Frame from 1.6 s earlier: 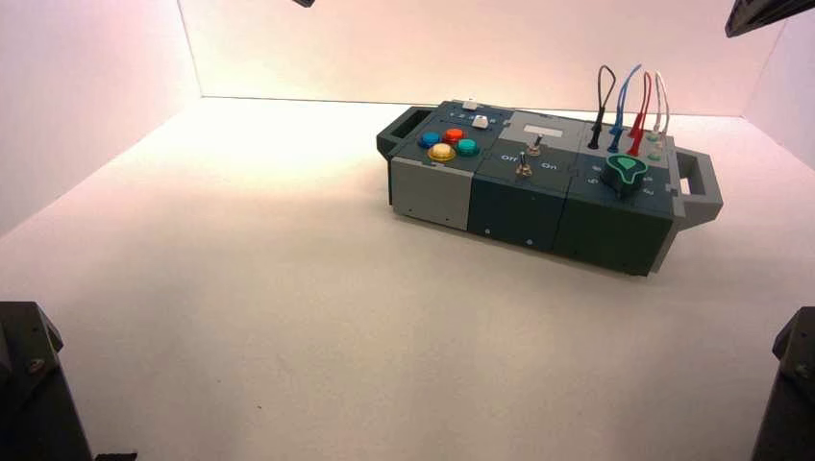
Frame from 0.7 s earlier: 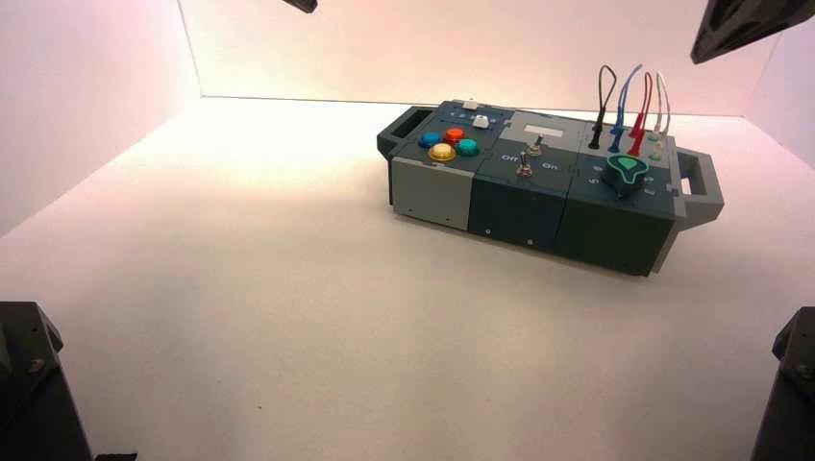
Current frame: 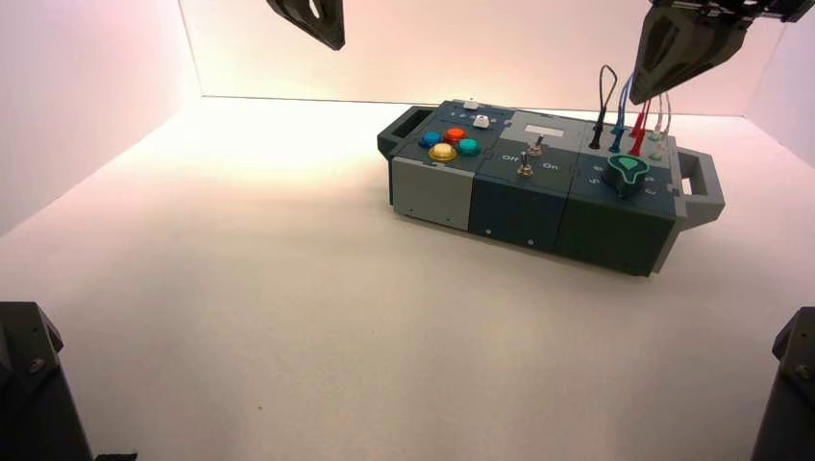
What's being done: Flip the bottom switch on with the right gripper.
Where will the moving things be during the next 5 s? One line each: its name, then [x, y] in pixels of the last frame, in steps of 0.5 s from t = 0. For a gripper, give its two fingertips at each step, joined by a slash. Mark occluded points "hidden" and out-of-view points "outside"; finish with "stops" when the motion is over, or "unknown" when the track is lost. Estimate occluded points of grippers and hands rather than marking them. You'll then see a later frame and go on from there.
left gripper: [336, 50]/[341, 47] [361, 72]/[365, 70] [385, 94]/[389, 93] [401, 106]/[404, 105] [411, 105]/[414, 104] [414, 110]/[418, 108] [404, 115]/[408, 113] [406, 134]/[411, 133] stops
right gripper: [630, 99]/[635, 104] [620, 104]/[625, 109] [610, 109]/[615, 113] [598, 117]/[603, 121] [591, 120]/[597, 124] [592, 116]/[598, 119] [593, 111]/[599, 115] [590, 116]/[595, 120] [572, 127]/[578, 131] [538, 135]/[545, 138] [513, 141]/[519, 144]

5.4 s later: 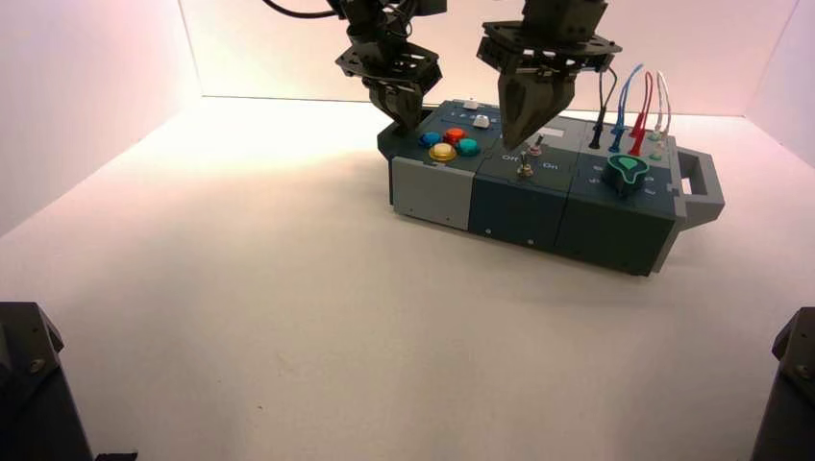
right gripper: [504, 146]/[511, 150] [510, 149]/[516, 153] [515, 152]/[521, 155] [520, 151]/[527, 153] [525, 142]/[531, 144] [524, 135]/[530, 138] [505, 140]/[511, 142] [508, 150]/[514, 153] [512, 156]/[519, 158] [520, 158]/[526, 161] [530, 158]/[537, 160]

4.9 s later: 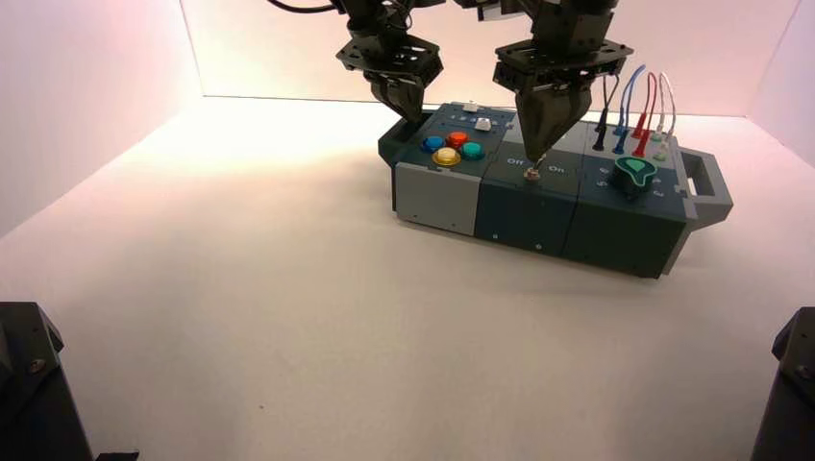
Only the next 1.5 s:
left gripper: [414, 125]/[419, 124] [409, 117]/[413, 116] [391, 86]/[396, 84] [374, 55]/[379, 52]
right gripper: [528, 159]/[535, 162] [537, 152]/[544, 154] [538, 119]/[544, 122] [538, 86]/[544, 89]

